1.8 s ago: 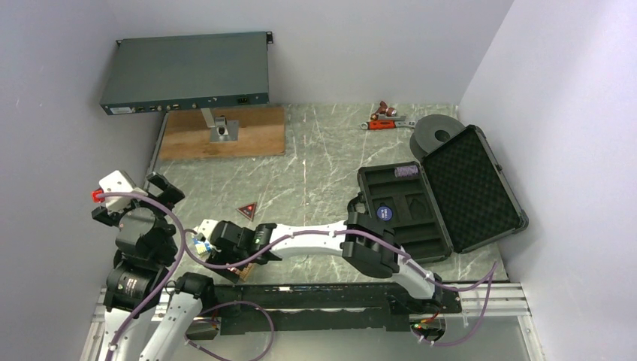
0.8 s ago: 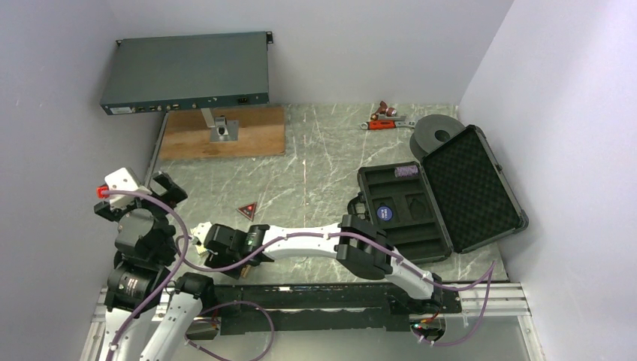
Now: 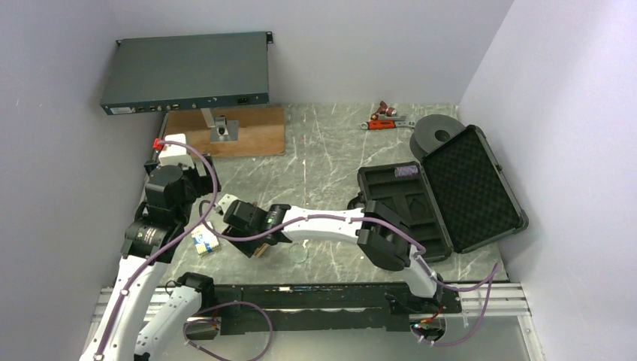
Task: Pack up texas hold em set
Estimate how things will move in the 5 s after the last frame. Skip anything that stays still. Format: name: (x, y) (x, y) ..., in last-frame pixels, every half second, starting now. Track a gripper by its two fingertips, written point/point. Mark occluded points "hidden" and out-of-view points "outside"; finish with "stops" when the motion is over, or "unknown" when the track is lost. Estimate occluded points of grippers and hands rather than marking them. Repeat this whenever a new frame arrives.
red card box: (255, 245) (295, 223) (320, 208) (344, 202) (364, 202) (379, 200) (386, 195) hidden hidden (386, 210) (386, 210)
robot's right gripper: (245, 247)/(258, 230) (285, 224)/(300, 210) (307, 212)/(323, 201) (333, 195)/(351, 186) (355, 199)/(375, 192) (375, 203)/(395, 198) (376, 198)/(396, 193) (377, 202)/(397, 197) (377, 204)/(396, 199) (374, 204)/(401, 198) (377, 180)/(384, 180)

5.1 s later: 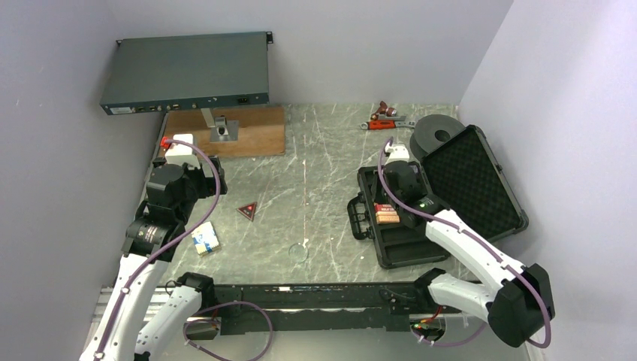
robot's right gripper: (374, 187)/(377, 187) (375, 209)/(379, 210) (369, 205)/(380, 205) (376, 186)/(384, 187) (381, 186)/(386, 186) (381, 191)/(385, 192) (382, 192)/(389, 193) (378, 197)/(379, 197) (377, 197)/(377, 197) (379, 199)/(396, 202) (366, 186)/(388, 189)

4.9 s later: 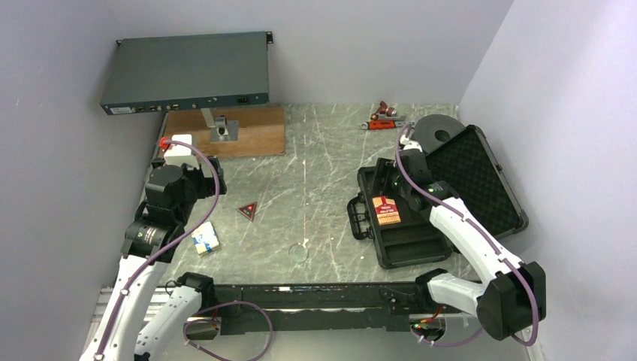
blue card box: (205, 238) (205, 238) (205, 238) (205, 238) (205, 238) (205, 238) (205, 238) (206, 238) (209, 236) (227, 221) (264, 218)
robot's left gripper: (187, 171)/(221, 170) (191, 189)/(223, 183) (195, 226)/(223, 210) (193, 243)/(218, 224) (194, 248)/(216, 226) (195, 246)/(217, 227) (191, 240)/(213, 219) (195, 247)/(216, 227) (201, 242)/(217, 228) (215, 228)/(232, 218) (255, 219)/(274, 216)
robot's right gripper: (370, 186)/(392, 189) (349, 190)/(370, 190) (346, 194)/(368, 192) (341, 197)/(367, 195) (341, 201)/(366, 198) stops

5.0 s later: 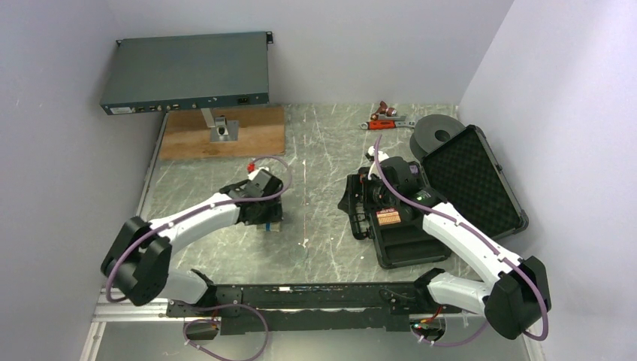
blue card box: (268, 218) (288, 222) stops
robot's left gripper: (260, 220)/(279, 218) (278, 223)/(298, 223) (272, 208)/(301, 208) (242, 165)/(275, 168) (217, 165)/(249, 168) (213, 160)/(246, 162) (202, 161)/(237, 162) stops
robot's right gripper: (340, 205)/(363, 202) (340, 205)/(364, 202) (338, 206)/(363, 204) (336, 204)/(360, 205) (336, 202)/(362, 205) (326, 196)/(353, 197) (305, 210)/(333, 210) (286, 209)/(315, 213) (281, 211)/(309, 216) (281, 217)/(307, 220) (281, 220)/(300, 220)

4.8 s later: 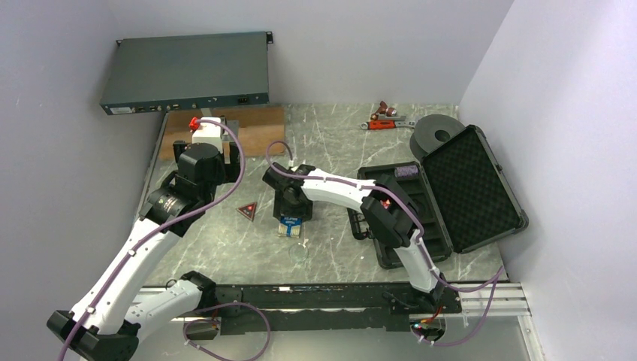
blue card box: (290, 223) (289, 223) (289, 223) (289, 223) (289, 223) (289, 223) (289, 223) (299, 214) hidden hidden hidden
robot's right gripper: (282, 219)/(301, 220) (277, 223)/(300, 216) (278, 223)/(302, 214) (274, 223)/(299, 214) (278, 225)/(300, 218) (279, 226)/(301, 219) (280, 227)/(298, 220) (289, 220)/(307, 211) (337, 194)/(356, 184) (371, 187)/(392, 178) (393, 181)/(413, 174)

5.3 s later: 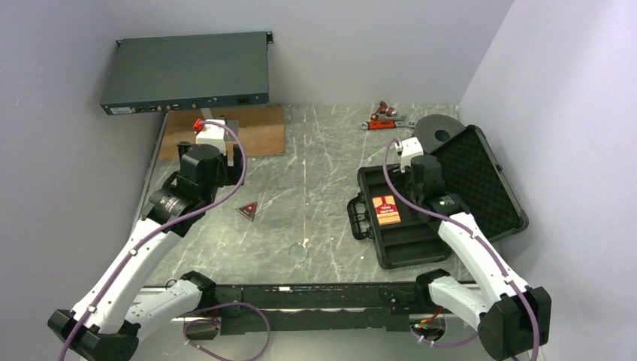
robot's right gripper: (399, 184)/(419, 177) (404, 191)/(423, 184) (404, 198)/(423, 190) (406, 198)/(434, 190) (411, 146)/(440, 155) (388, 162)/(407, 173) (390, 166)/(400, 172) (394, 174)/(403, 178) (399, 182)/(408, 185) (407, 173)/(426, 181) (418, 189)/(440, 203)

